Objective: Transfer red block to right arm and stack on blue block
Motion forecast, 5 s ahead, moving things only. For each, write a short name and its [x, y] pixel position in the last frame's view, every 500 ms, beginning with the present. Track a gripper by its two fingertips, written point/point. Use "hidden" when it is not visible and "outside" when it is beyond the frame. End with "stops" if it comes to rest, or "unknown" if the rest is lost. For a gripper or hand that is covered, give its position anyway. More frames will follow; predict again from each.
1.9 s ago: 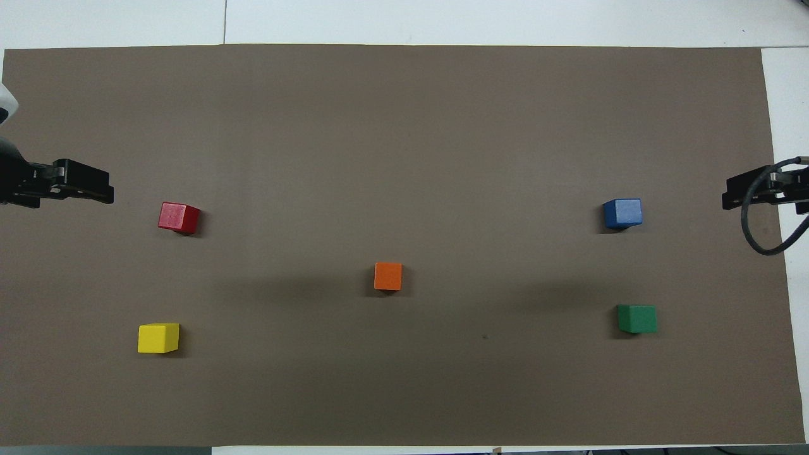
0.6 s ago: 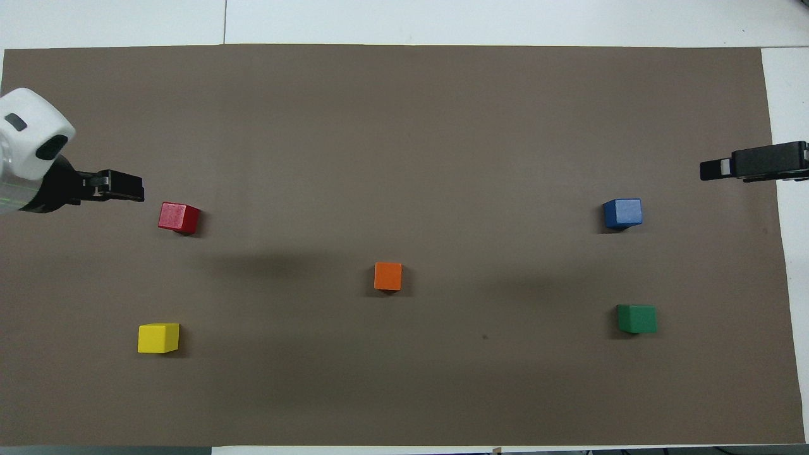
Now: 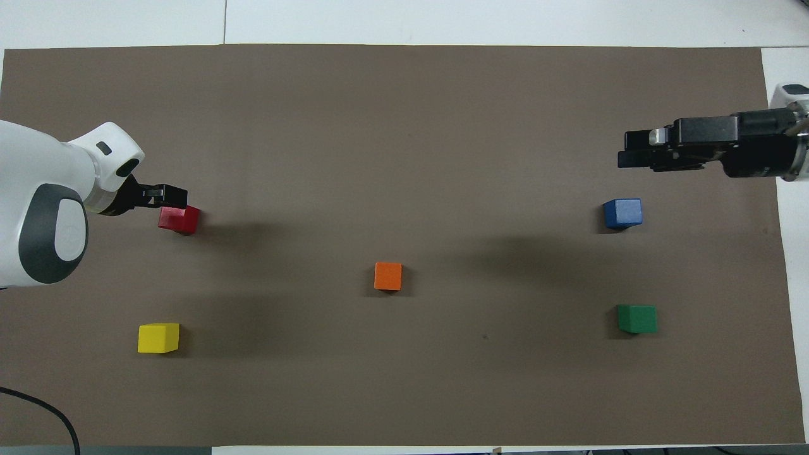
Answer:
red block: [180, 219] [180, 219] [180, 219] [178, 220] [197, 219] [232, 212] [355, 223] [393, 196] [409, 206] [427, 209] [430, 205]
robot's left gripper: [179, 200]/[130, 201] [185, 204]/[139, 203] [197, 207]/[154, 205] [193, 213]/[166, 212] [197, 201]/[172, 213] [251, 193]/[231, 225] [361, 204]/[356, 244] [384, 161]/[391, 200] [409, 188]/[416, 225] [430, 187]/[437, 223] [431, 182]/[439, 217]
robot's right gripper: [617, 159]/[622, 142] [552, 181]/[587, 165] [463, 192]/[507, 181] [441, 208]/[488, 193] [438, 211]/[483, 190] [412, 209]/[452, 189] [411, 208]/[451, 189] [408, 208]/[448, 189] [405, 206]/[442, 188] [403, 206]/[440, 188] [402, 204]/[432, 189]

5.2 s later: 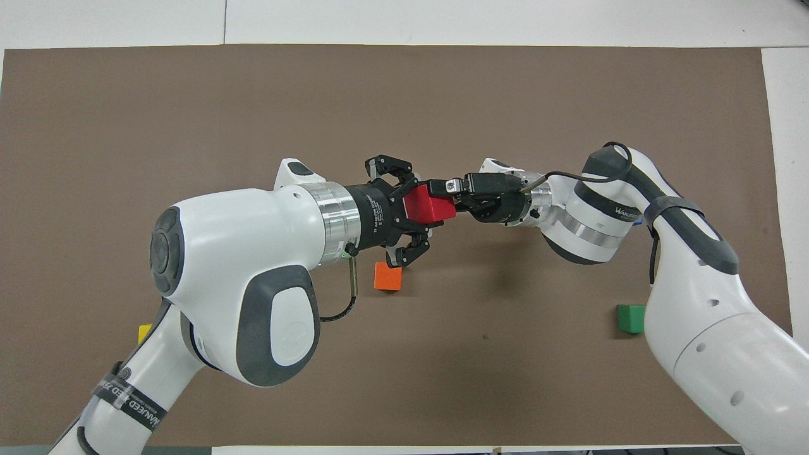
red block: [430, 203] [430, 203] [428, 201] [439, 180] [517, 159] [631, 166] [687, 173] [663, 180] [640, 191] [634, 200] [634, 202]
robot's left gripper: [429, 182]/[437, 216] [429, 181]/[437, 216] [420, 169]/[433, 231] [332, 176]/[330, 243] [265, 189]/[248, 247] [192, 193]/[149, 232] [193, 200]/[138, 225] [151, 236]/[84, 245] [141, 264]/[70, 267] [150, 273]/[82, 273] [144, 235]/[75, 235]
robot's right gripper: [404, 200]/[428, 187] [404, 199]/[427, 187] [403, 197]/[425, 186] [405, 175]/[424, 159] [487, 156]/[489, 133] [627, 167]/[611, 151] [708, 167]/[676, 159] [679, 175]/[646, 171] [647, 183]/[615, 180] [646, 193]/[617, 189] [647, 193]/[617, 190]

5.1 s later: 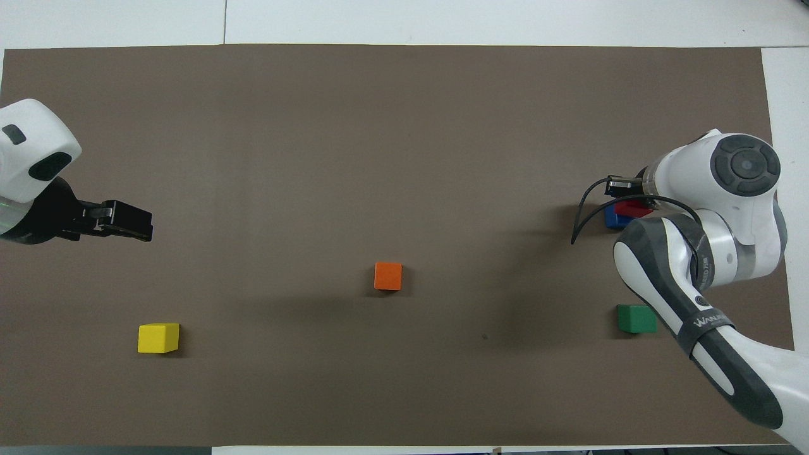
robot's left gripper: [143, 230]/[75, 231] [128, 222]/[59, 223] [138, 223]/[68, 220] [122, 213]/[48, 212] stops

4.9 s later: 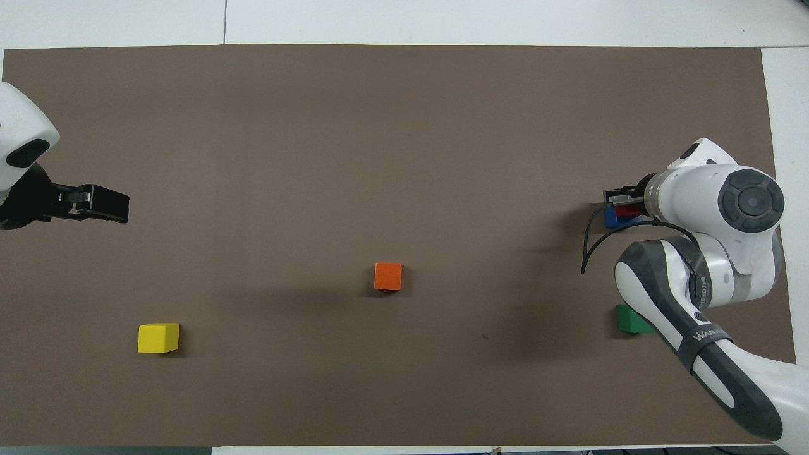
robot's right gripper: [643, 190]/[614, 193] [643, 191]/[614, 194] [644, 196]/[615, 199] [644, 198]/[615, 201] [646, 200]/[611, 204] [651, 199]/[607, 202] [689, 167]/[634, 167] [724, 187]/[663, 185] [772, 212]/[705, 206] [789, 215]/[718, 211] [800, 213]/[729, 209]

